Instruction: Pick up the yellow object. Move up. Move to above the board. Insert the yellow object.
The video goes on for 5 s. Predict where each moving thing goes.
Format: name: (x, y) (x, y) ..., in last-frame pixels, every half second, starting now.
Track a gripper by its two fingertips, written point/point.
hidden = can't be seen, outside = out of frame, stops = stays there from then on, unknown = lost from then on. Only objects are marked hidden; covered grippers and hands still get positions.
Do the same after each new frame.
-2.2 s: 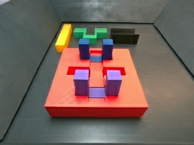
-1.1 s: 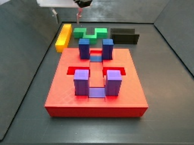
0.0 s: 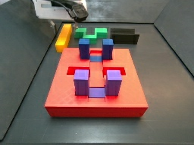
yellow bar: (64, 37) (64, 37) (64, 37) (63, 37) (61, 37) (61, 37) (62, 37) (62, 34) (61, 25) hidden hidden
gripper: (74, 33)/(56, 33) (74, 35)/(56, 34) (72, 37)/(55, 36) (70, 39)/(52, 38) (66, 38)/(58, 38) (65, 38)/(57, 37) (67, 38)/(59, 38) (68, 36)/(60, 36) (65, 15)/(56, 15) outside outside

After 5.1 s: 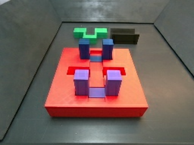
yellow bar: hidden hidden hidden (104, 2) (101, 16) (96, 33) (98, 37) (97, 44) (96, 48) (97, 48) (100, 47)
gripper: outside outside outside outside (109, 10)/(90, 12) (105, 35)/(88, 36) (106, 40)/(90, 40) (104, 50)/(89, 50) (103, 51)/(88, 51) (104, 51)/(89, 50) (107, 50)/(92, 50)

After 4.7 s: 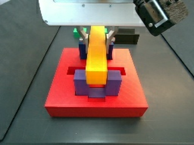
yellow bar: (97, 48) (101, 48) (100, 50) (97, 51) (95, 52) (97, 57) (98, 59) (97, 62) (96, 66) (96, 68) (96, 68)
gripper: (104, 51)/(89, 50) (108, 51)/(93, 51) (107, 52)/(92, 52) (104, 54)/(89, 53) (103, 54)/(88, 54) (103, 61)/(89, 60) (106, 60)/(92, 60) (103, 65)/(90, 65) (102, 69)/(89, 69) stops

